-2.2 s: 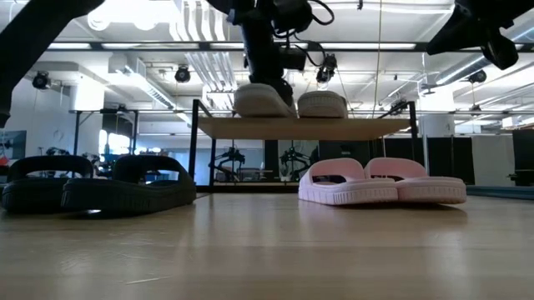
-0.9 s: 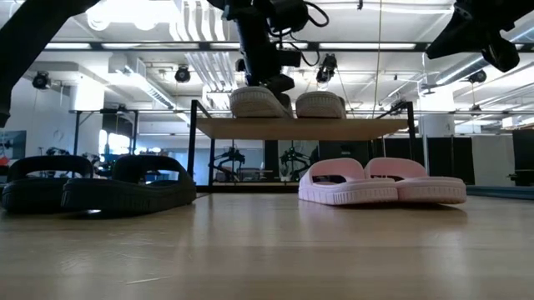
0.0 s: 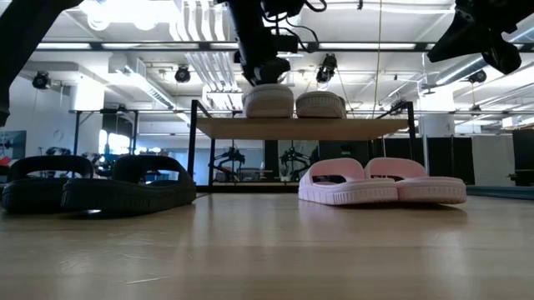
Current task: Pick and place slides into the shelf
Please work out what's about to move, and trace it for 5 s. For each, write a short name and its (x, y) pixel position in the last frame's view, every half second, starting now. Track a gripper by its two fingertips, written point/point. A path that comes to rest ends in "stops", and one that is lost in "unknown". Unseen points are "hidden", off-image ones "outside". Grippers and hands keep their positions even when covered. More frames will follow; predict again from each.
robot's left gripper: (267, 101)/(272, 105) (265, 101)/(269, 105) (268, 97)/(272, 101) (268, 81)/(273, 84) (247, 86)/(252, 84) (229, 74)/(229, 74) (232, 95)/(232, 95) (233, 96)/(233, 96) (232, 100)/(232, 100) (237, 114)/(237, 114) (243, 109)/(243, 109)
robot's right gripper: (429, 59)/(430, 61) (429, 59)/(430, 61) (430, 61)/(431, 62) (431, 64)/(432, 66) (432, 64)/(433, 66) (431, 65)/(433, 66) (417, 60)/(417, 61) (392, 74)/(392, 74) (369, 98)/(369, 98) (362, 117)/(362, 117) (352, 117)/(352, 117)

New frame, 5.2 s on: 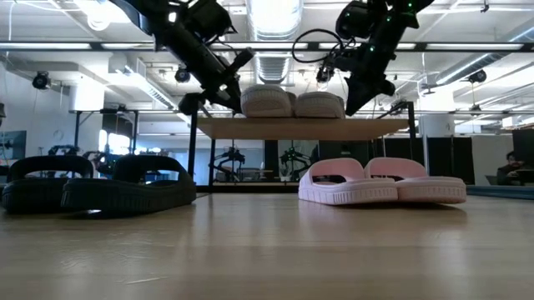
robot's left gripper: (248, 112)/(248, 112) (248, 105)/(248, 105) (244, 102)/(244, 102) (248, 71)/(248, 71) (249, 68)/(249, 68) (265, 53)/(265, 53) (279, 72)/(279, 72) (277, 91)/(277, 91) (282, 82)/(282, 82) (260, 60)/(260, 60) (232, 88)/(232, 88)
robot's right gripper: (348, 116)/(348, 116) (346, 116)/(346, 116) (342, 120)/(342, 120) (343, 101)/(343, 101) (331, 98)/(331, 98) (327, 113)/(327, 113) (329, 111)/(329, 111) (330, 112)/(330, 112) (330, 112)/(330, 112) (340, 91)/(340, 91) (354, 109)/(354, 109)

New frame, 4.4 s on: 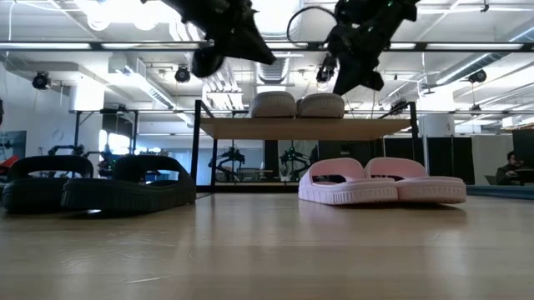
robot's left gripper: (274, 60)/(274, 60) (233, 79)/(233, 79) (240, 105)/(240, 105) (246, 110)/(246, 110) (244, 111)/(244, 111) (246, 114)/(246, 114) (247, 118)/(247, 118) (248, 118)/(248, 118) (247, 114)/(247, 114) (232, 80)/(232, 80) (238, 59)/(238, 59)
robot's right gripper: (335, 98)/(335, 98) (356, 104)/(356, 104) (343, 110)/(343, 110) (334, 106)/(334, 106) (346, 107)/(346, 107) (344, 114)/(344, 114) (341, 121)/(341, 121) (344, 123)/(344, 123) (349, 123)/(349, 123) (359, 114)/(359, 114) (374, 82)/(374, 82)

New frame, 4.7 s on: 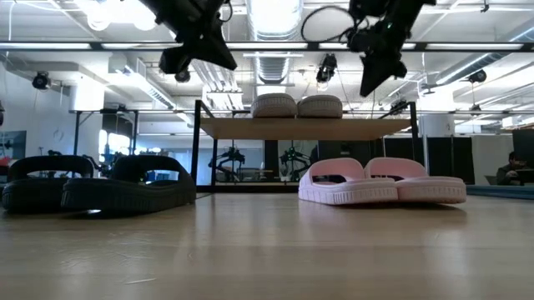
black slide sandal: (130, 187) (130, 187) (130, 187) (130, 187) (130, 187) (130, 187) (128, 187) (149, 188) (169, 189) (177, 188) (220, 189)
robot's left gripper: (235, 66)/(235, 66) (237, 47)/(237, 47) (223, 38)/(223, 38) (160, 57)/(160, 57) (106, 111)/(106, 111) (115, 136)/(115, 136) (123, 153)/(123, 153) (152, 148)/(152, 148) (190, 130)/(190, 130) (153, 147)/(153, 147) (195, 177)/(195, 177)
robot's right gripper: (362, 98)/(362, 98) (390, 87)/(390, 87) (366, 66)/(366, 66) (329, 76)/(329, 76) (289, 77)/(289, 77) (280, 91)/(280, 91) (289, 88)/(289, 88) (295, 96)/(295, 96) (298, 93)/(298, 93) (307, 100)/(307, 101) (310, 102)/(310, 102)

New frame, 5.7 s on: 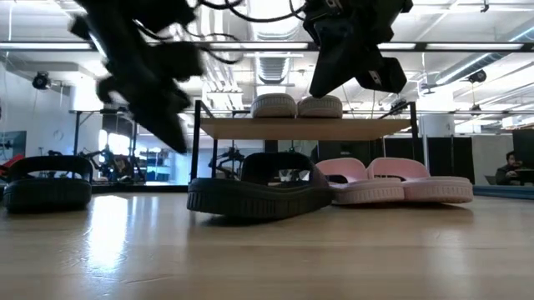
black slide sandal: (48, 185) (48, 185) (48, 185) (46, 185) (44, 185) (41, 184) (57, 169) (135, 127) (158, 159) (166, 168) (173, 177)
robot's left gripper: (190, 152)/(190, 152) (82, 126)/(82, 127) (69, 139)/(67, 145) (80, 145)/(77, 152) (60, 158)/(56, 167) (61, 163)/(57, 172) (66, 165)/(66, 165) (183, 118)/(183, 118) (212, 165)/(212, 165) (229, 159)/(228, 165) (230, 136)/(227, 145)
robot's right gripper: (317, 96)/(317, 96) (316, 96)/(316, 96) (317, 98)/(317, 98) (315, 99)/(315, 99) (325, 105)/(325, 105) (327, 109)/(327, 109) (327, 109)/(327, 109) (324, 106)/(324, 106) (308, 85)/(308, 85) (313, 89)/(313, 89) (319, 93)/(319, 93)

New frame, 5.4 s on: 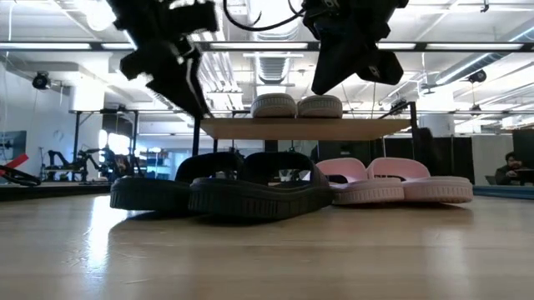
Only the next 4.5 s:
black slide sandal: (261, 190) (261, 190) (265, 189) (283, 187) (282, 185) stops
black slide sandal: (179, 185) (179, 185) (181, 185) (189, 186) (201, 185) (205, 184) (205, 184) (205, 184) (210, 184) (220, 184)
robot's left gripper: (208, 109)/(205, 115) (154, 140)/(149, 141) (146, 160)/(144, 159) (169, 182)/(168, 181) (195, 187)/(195, 187) (202, 170)/(202, 168) (170, 135)/(169, 131) (145, 159)/(140, 153) (185, 195)/(181, 192) (217, 187)/(217, 185)
robot's right gripper: (319, 93)/(319, 93) (319, 84)/(319, 84) (309, 146)/(309, 146) (298, 165)/(298, 165) (295, 167)/(295, 167) (292, 150)/(292, 150) (359, 130)/(359, 130) (331, 127)/(331, 127) (318, 115)/(318, 115) (302, 139)/(302, 139)

